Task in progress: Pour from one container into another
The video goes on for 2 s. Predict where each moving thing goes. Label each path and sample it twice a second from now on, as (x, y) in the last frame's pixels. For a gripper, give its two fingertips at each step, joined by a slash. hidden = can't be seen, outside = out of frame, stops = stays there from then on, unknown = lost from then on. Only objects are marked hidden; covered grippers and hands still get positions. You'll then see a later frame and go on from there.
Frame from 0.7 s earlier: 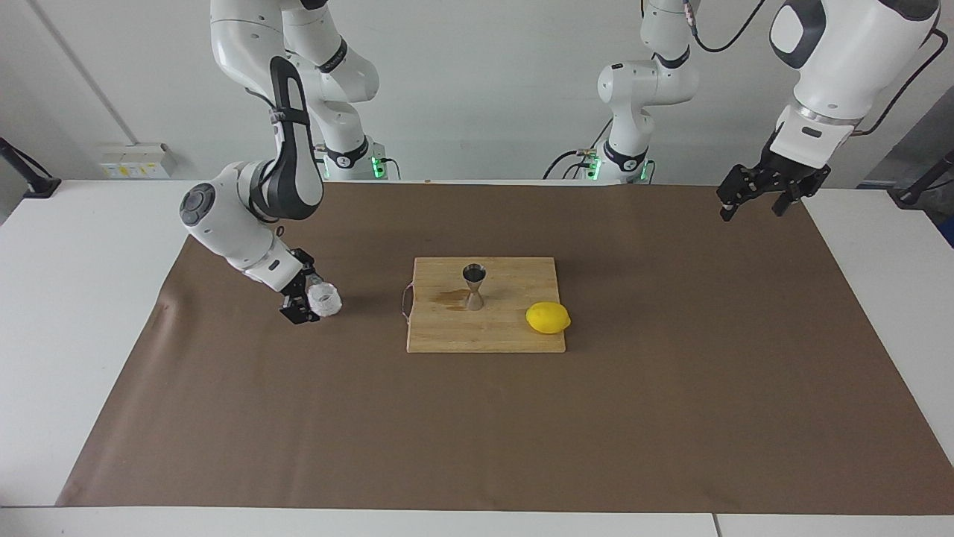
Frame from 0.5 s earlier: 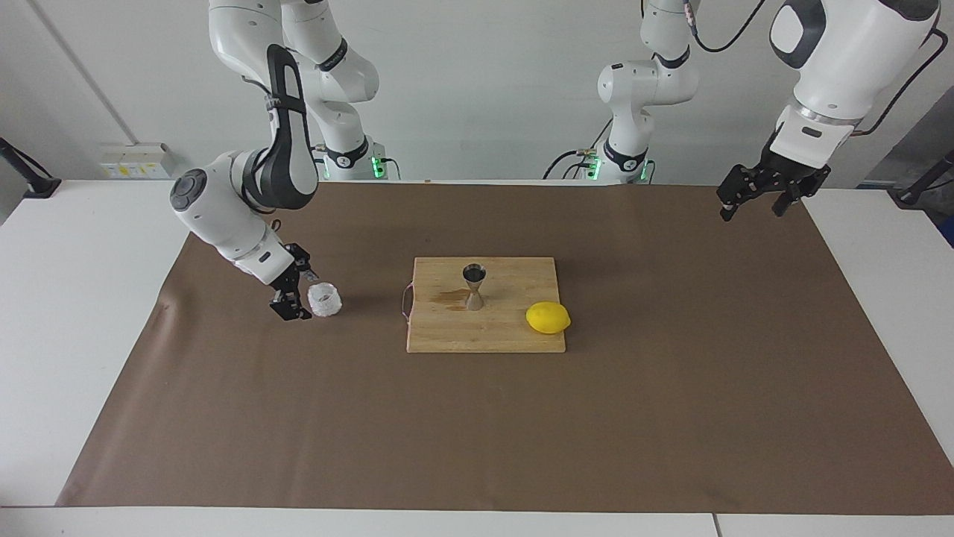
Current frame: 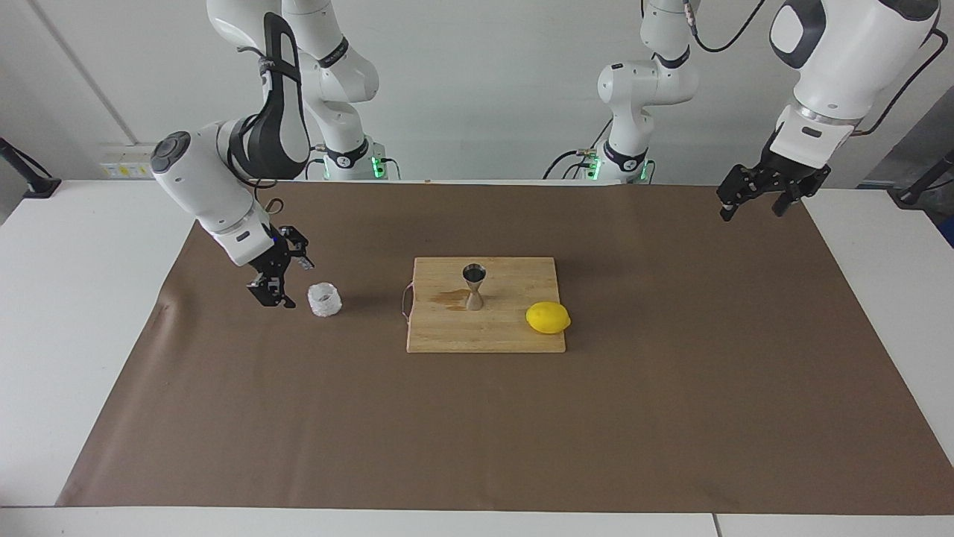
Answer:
robot's right gripper: (286, 304)/(307, 268) (251, 287)/(294, 258) (238, 253)/(293, 243) (243, 199)/(297, 200) (238, 186)/(292, 189)

